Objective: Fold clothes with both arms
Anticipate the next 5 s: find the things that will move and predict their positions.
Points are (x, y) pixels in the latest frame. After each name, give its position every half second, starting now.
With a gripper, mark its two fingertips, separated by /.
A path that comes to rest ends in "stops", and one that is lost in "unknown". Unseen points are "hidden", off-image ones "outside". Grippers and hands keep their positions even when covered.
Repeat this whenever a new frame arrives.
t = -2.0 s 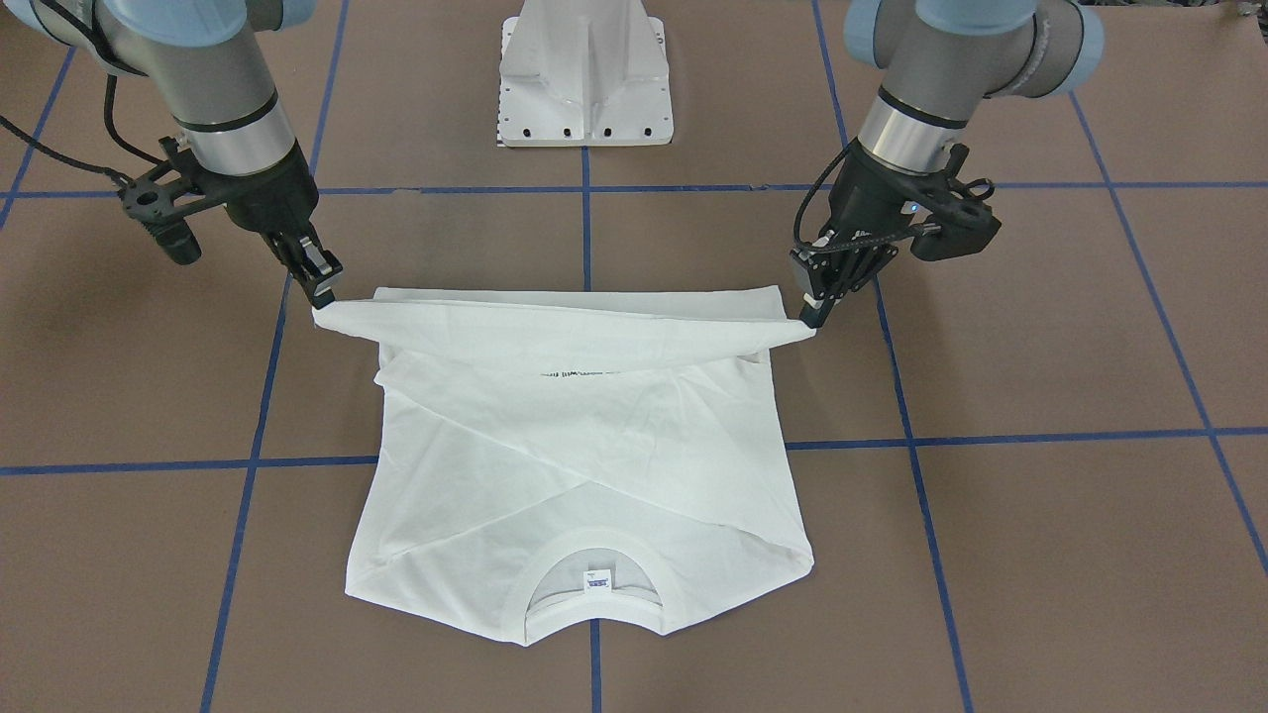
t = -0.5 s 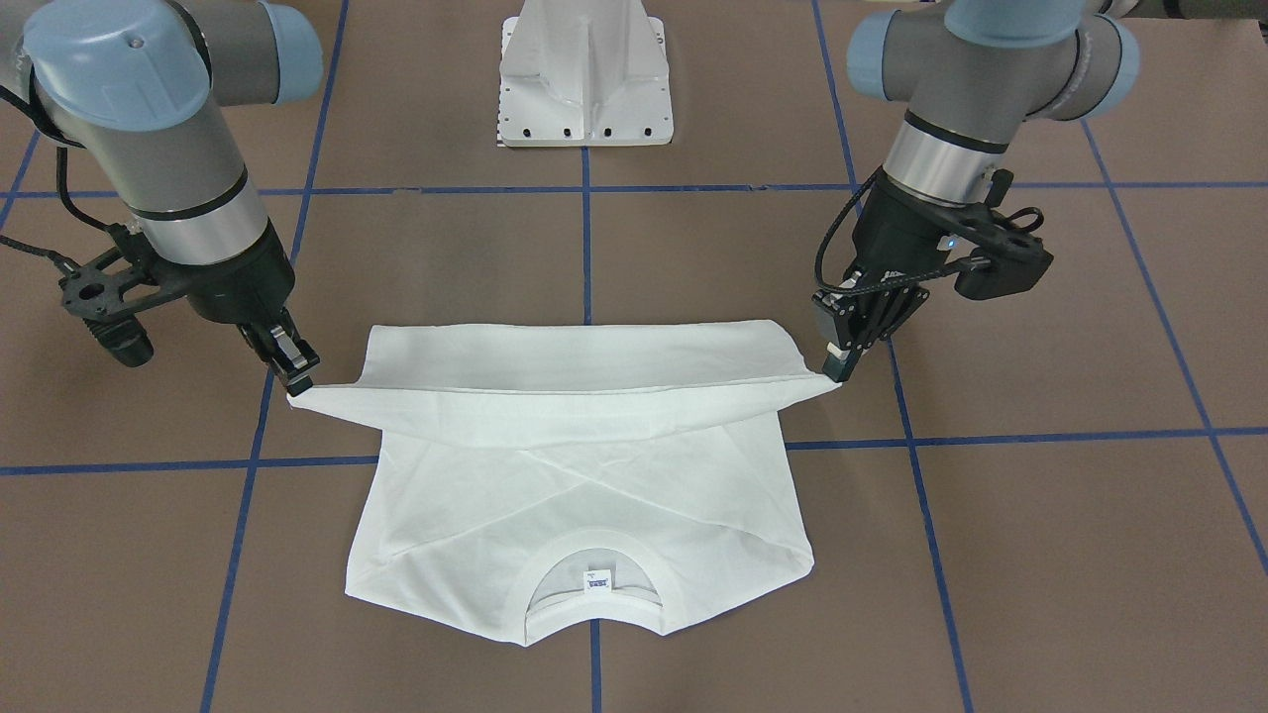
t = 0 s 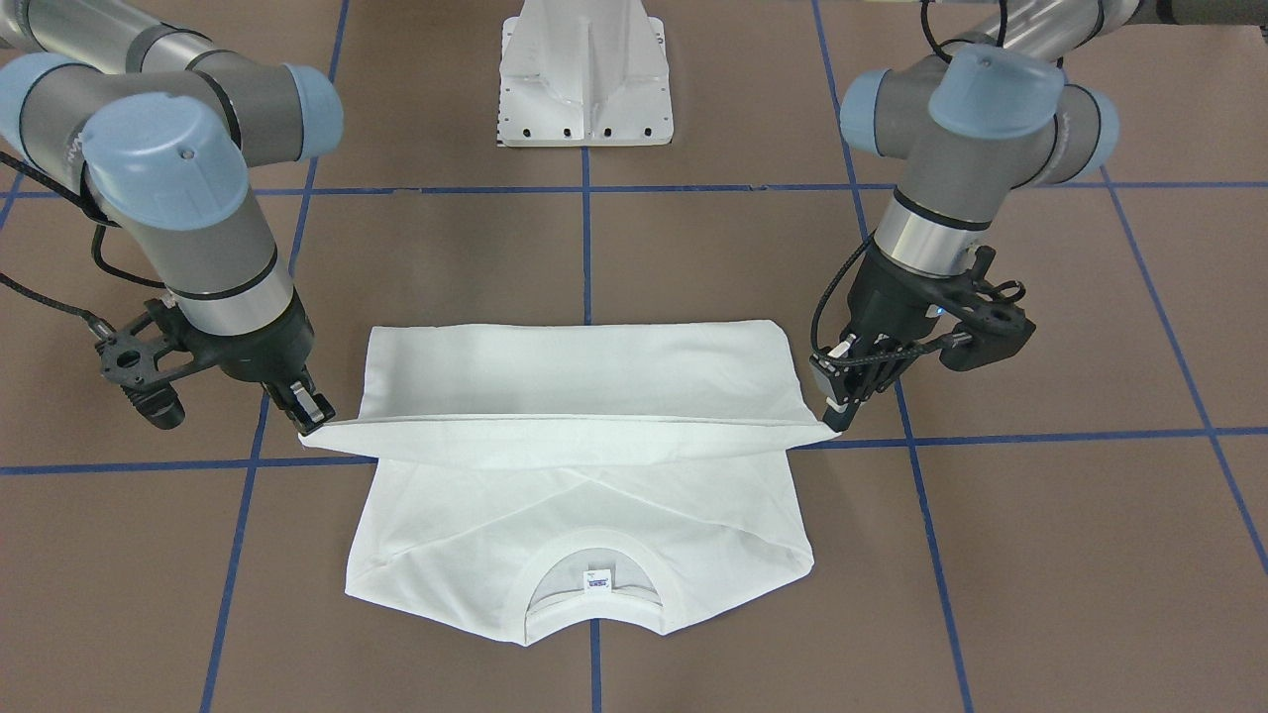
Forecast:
robot's left gripper: (835, 423)/(835, 423) (826, 496)/(826, 496) (813, 527)/(813, 527) (801, 541)/(800, 541) (804, 549)/(804, 549) (807, 549)/(807, 550) (815, 546)/(815, 546) (826, 542)/(812, 548) (852, 532)/(819, 540) (855, 520)/(821, 526) (855, 519)/(822, 525)
robot's right gripper: (312, 427)/(311, 426) (339, 493)/(339, 493) (351, 520)/(351, 520) (352, 534)/(352, 534) (347, 541)/(347, 541) (348, 546)/(348, 546) (348, 550)/(348, 549) (345, 561)/(335, 549) (368, 562)/(324, 513) (379, 438)/(340, 394) (395, 359)/(366, 318)

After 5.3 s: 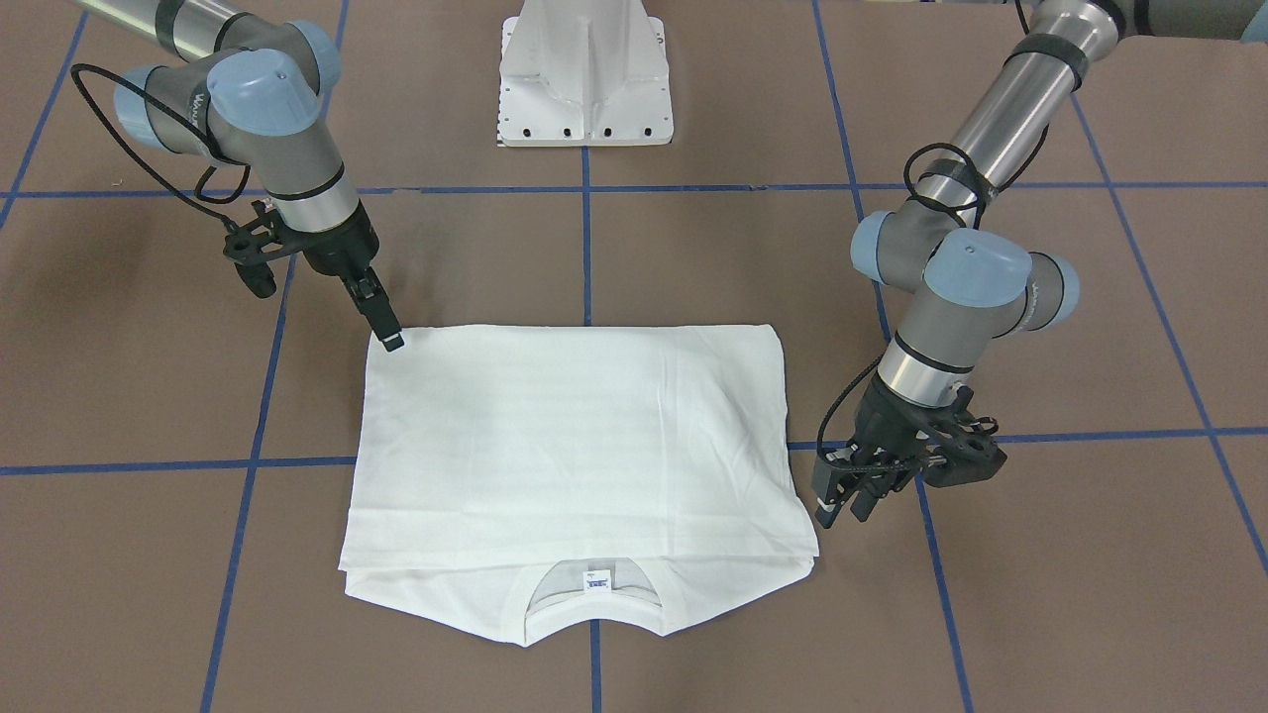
white T-shirt: (578, 467) (578, 467) (578, 467) (578, 467) (571, 460) (534, 381) (505, 314) (503, 305) stops
robot's left gripper: (856, 518)/(822, 524) (853, 517)/(820, 523) (858, 515)/(825, 520) (862, 513)/(828, 518) (859, 511)/(825, 516) (845, 456)/(809, 456) (833, 387)/(790, 383) (800, 332)/(755, 330) (769, 298)/(728, 304) (738, 287)/(703, 295) (721, 279)/(691, 285)
robot's right gripper: (396, 348)/(371, 306) (387, 354)/(365, 313) (391, 348)/(379, 326) (390, 333)/(390, 332) (391, 307)/(390, 306) (413, 187)/(412, 187) (437, 107)/(436, 107) (448, 99)/(428, 78) (433, 159)/(397, 115) (390, 250)/(351, 209) (380, 270)/(341, 227)

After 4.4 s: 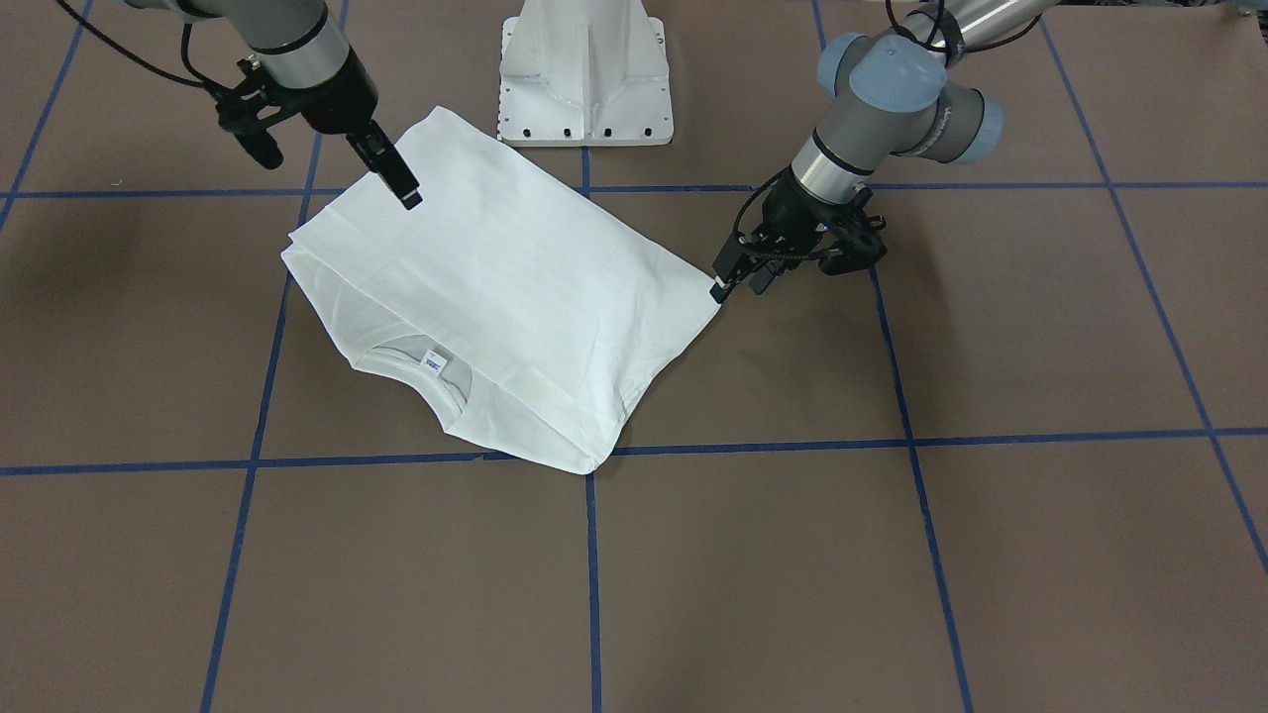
white T-shirt: (501, 299) (501, 299) (501, 299) (501, 299) (501, 299) (531, 336) (564, 377) (584, 403) (588, 408) stops
robot's left gripper: (744, 290)/(708, 297) (724, 281)/(693, 287) (720, 279)/(693, 284) (719, 281)/(698, 286) (710, 287)/(709, 287) (734, 317)/(734, 318) (754, 435)/(754, 435) (747, 564)/(744, 565) (796, 559)/(759, 571) (830, 511)/(795, 521) (839, 501)/(804, 510)
robot's right gripper: (399, 234)/(361, 193) (381, 267)/(342, 225) (378, 275)/(339, 231) (377, 276)/(338, 233) (376, 277)/(338, 233) (381, 276)/(342, 233) (379, 278)/(340, 234) (382, 278)/(343, 235) (421, 269)/(380, 230) (484, 239)/(448, 206) (503, 239)/(471, 206)

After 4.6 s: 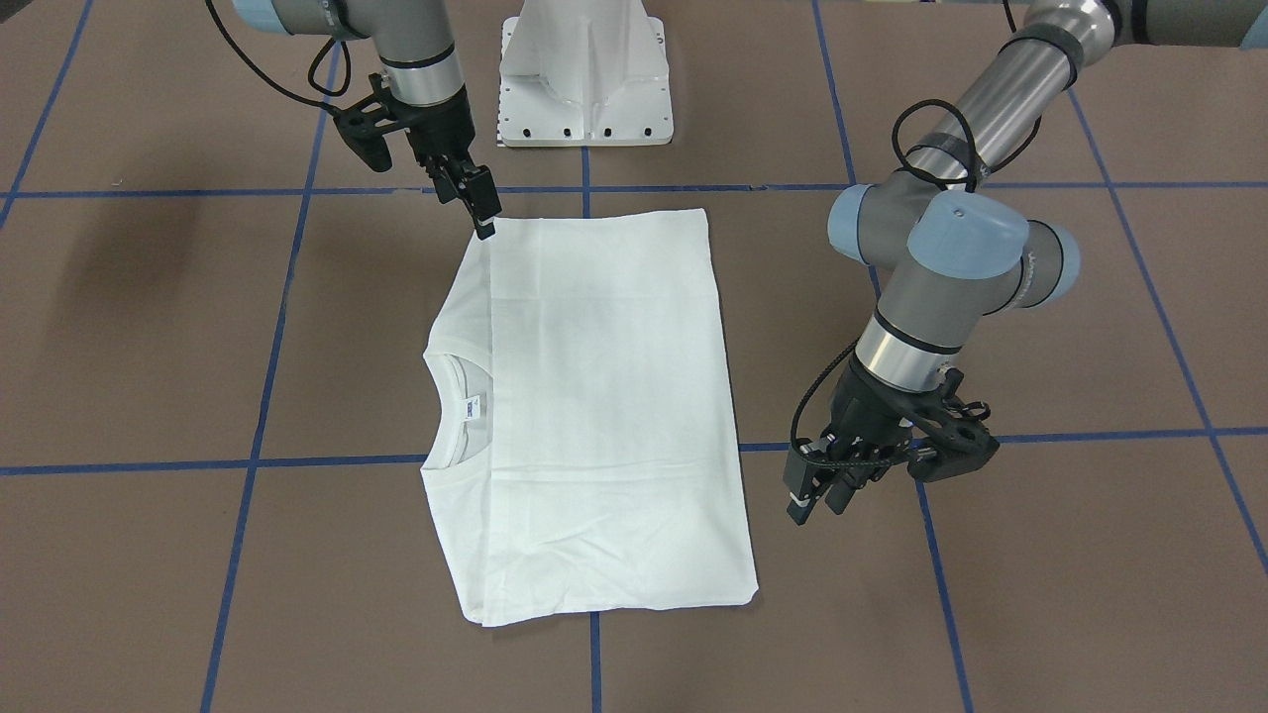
robot's left gripper: (833, 508)/(798, 517) (839, 501)/(804, 509) (840, 500)/(805, 509) (840, 500)/(805, 508) (841, 496)/(806, 504) (842, 494)/(808, 502) (843, 494)/(808, 502) (843, 494)/(808, 502) (843, 494)/(808, 502) (840, 485)/(806, 494) (794, 368)/(766, 373)
robot's right gripper: (492, 235)/(457, 203) (505, 242)/(474, 209) (509, 248)/(480, 215) (509, 248)/(483, 219) (503, 246)/(486, 226) (501, 246)/(484, 226) (499, 247)/(479, 224) (496, 246)/(480, 225) (490, 235)/(489, 235) (485, 226)/(484, 225) (480, 222)/(479, 221)

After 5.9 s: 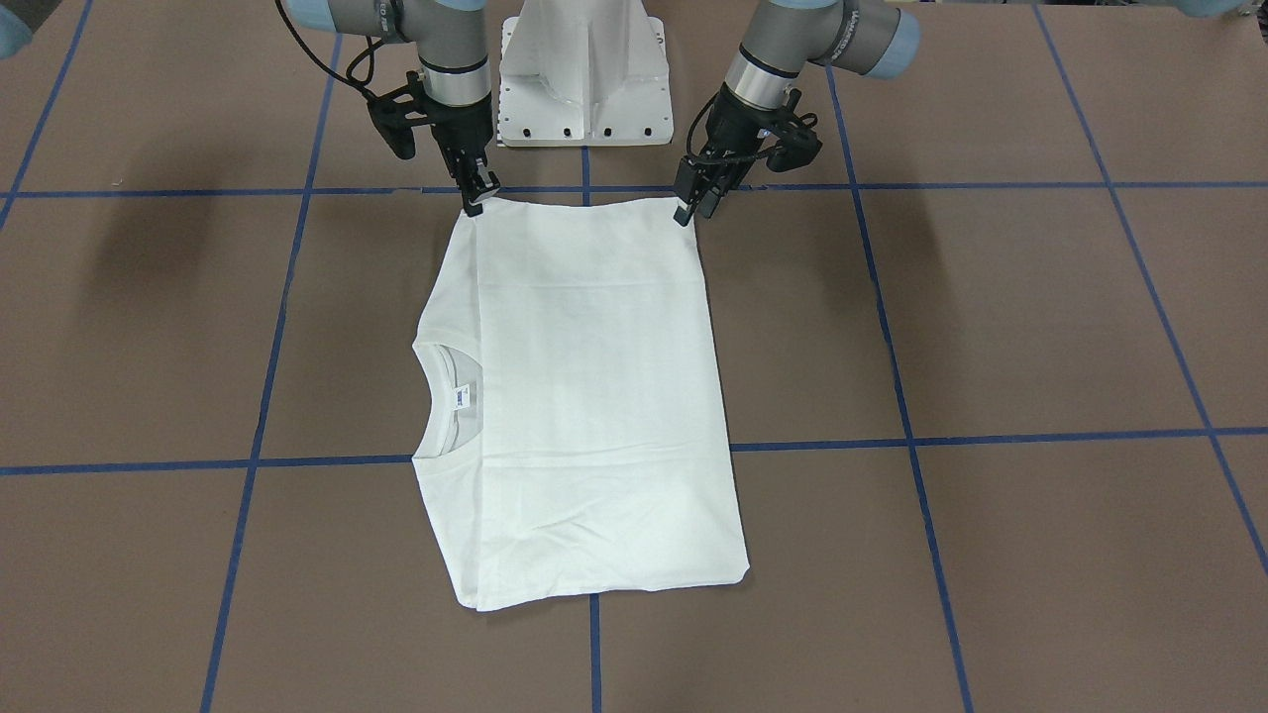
white T-shirt: (584, 402) (584, 402) (584, 402) (584, 400) (583, 396) (587, 355) (590, 328) (590, 353) (590, 379) (591, 401) (596, 412)
robot's left gripper: (701, 219)/(679, 226) (700, 211)/(679, 219) (697, 208)/(679, 215) (689, 208)/(684, 210) (682, 200)/(681, 200) (684, 146)/(684, 146) (676, 104)/(676, 105) (682, 173)/(681, 173) (711, 276)/(710, 276) (735, 361)/(734, 361) (749, 432)/(748, 432)
robot's right gripper: (474, 215)/(473, 215) (476, 214)/(475, 213) (478, 212)/(477, 211) (479, 209)/(478, 208) (477, 206)/(477, 205) (474, 177)/(473, 176) (469, 156)/(468, 155) (463, 213)/(463, 212) (455, 291)/(454, 290) (464, 375)/(463, 374) (486, 440)/(485, 439)

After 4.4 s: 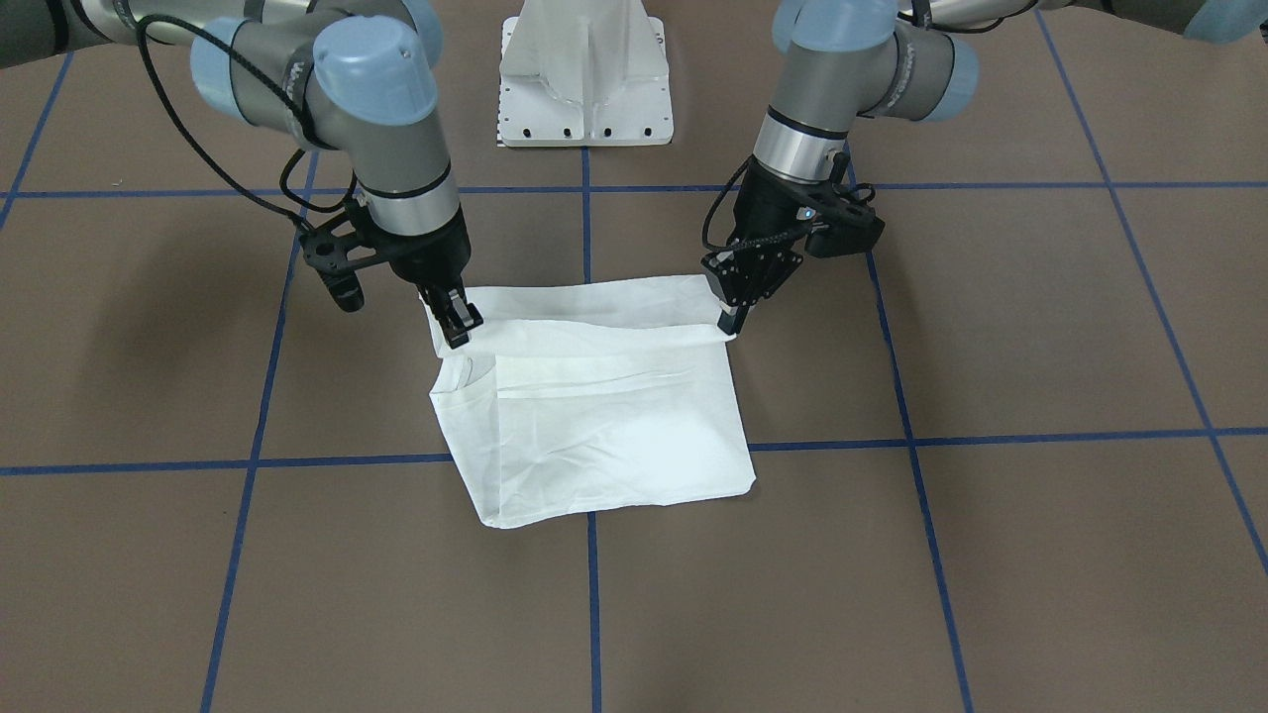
white T-shirt: (590, 398) (595, 409) (598, 420) stops
robot's left gripper: (730, 338)/(729, 338) (747, 417)/(746, 418) (755, 455)/(754, 455) (798, 490)/(772, 498) (844, 518)/(809, 526) (959, 498)/(918, 494) (1167, 434)/(1120, 417) outside outside outside outside
robot's right gripper: (460, 351)/(459, 349) (482, 426)/(481, 424) (490, 468)/(489, 467) (473, 519)/(456, 499) (414, 563)/(360, 512) (252, 524)/(188, 488) outside outside outside outside outside

